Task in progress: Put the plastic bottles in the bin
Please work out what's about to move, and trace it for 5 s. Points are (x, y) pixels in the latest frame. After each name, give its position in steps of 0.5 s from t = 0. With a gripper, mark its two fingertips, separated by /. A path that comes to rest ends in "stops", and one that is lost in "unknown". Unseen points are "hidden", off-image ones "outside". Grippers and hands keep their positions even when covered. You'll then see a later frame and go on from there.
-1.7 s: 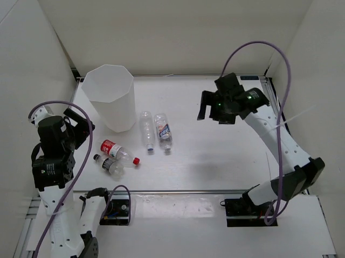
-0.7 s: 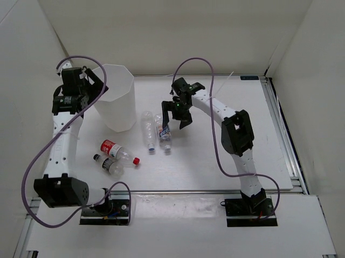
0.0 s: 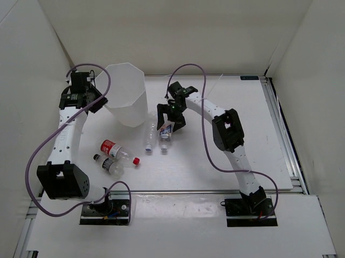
white octagonal bin: (123, 94) (123, 94) (125, 91) (127, 90) (127, 90) (127, 90) (124, 92) (120, 93) (115, 95) (110, 98) (108, 98)
bottle with blue and orange label: (167, 132) (168, 131) (170, 118) (149, 84) (126, 54) hidden hidden hidden hidden hidden hidden
robot's left gripper: (101, 106)/(106, 102) (101, 115)/(104, 112) (94, 110)/(105, 99) (87, 114)/(102, 101) (88, 122)/(106, 111) (91, 83)/(105, 68) (112, 91)/(121, 76) (115, 92)/(122, 79) (115, 99)/(120, 89) (107, 93)/(115, 78) (67, 123)/(81, 106)
robot's right gripper: (158, 129)/(173, 131) (160, 130)/(172, 132) (166, 120)/(176, 122) (162, 60)/(171, 63) (120, 61)/(133, 57) (143, 43)/(168, 40) (183, 55)/(207, 54) (187, 56)/(212, 56) (188, 58)/(212, 59) (172, 94)/(188, 97) (151, 118)/(165, 123)

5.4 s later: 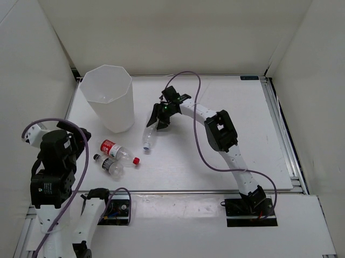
clear unlabelled bottle: (151, 130) (159, 87) (148, 41) hidden hidden hidden hidden hidden hidden hidden hidden
small bottle with black label: (109, 165) (109, 165) (109, 165) (109, 165) (109, 165) (91, 129) (74, 67) (116, 102) hidden hidden hidden
bottle with red label and cap: (119, 153) (119, 153) (119, 153) (119, 153) (119, 153) (119, 153) (119, 153) (119, 153) (119, 153) (116, 149) (92, 111)
robot's left gripper: (71, 147)/(83, 129) (88, 168)/(95, 149) (95, 170)/(105, 152) (100, 173)/(110, 157) (104, 177)/(111, 161) (92, 140)/(96, 128) (73, 57)/(88, 43) (72, 110)/(86, 95) (105, 159)/(111, 143) (112, 154)/(116, 143) (85, 115)/(91, 107)
robot's right gripper: (148, 126)/(154, 130) (158, 81)/(164, 86) (121, 52)/(128, 49) (121, 50)/(137, 42) (150, 46)/(168, 36) (165, 68)/(185, 58) (160, 79)/(179, 72) (176, 76)/(195, 72) (175, 80)/(193, 75) (183, 85)/(202, 82) (188, 90)/(205, 89)

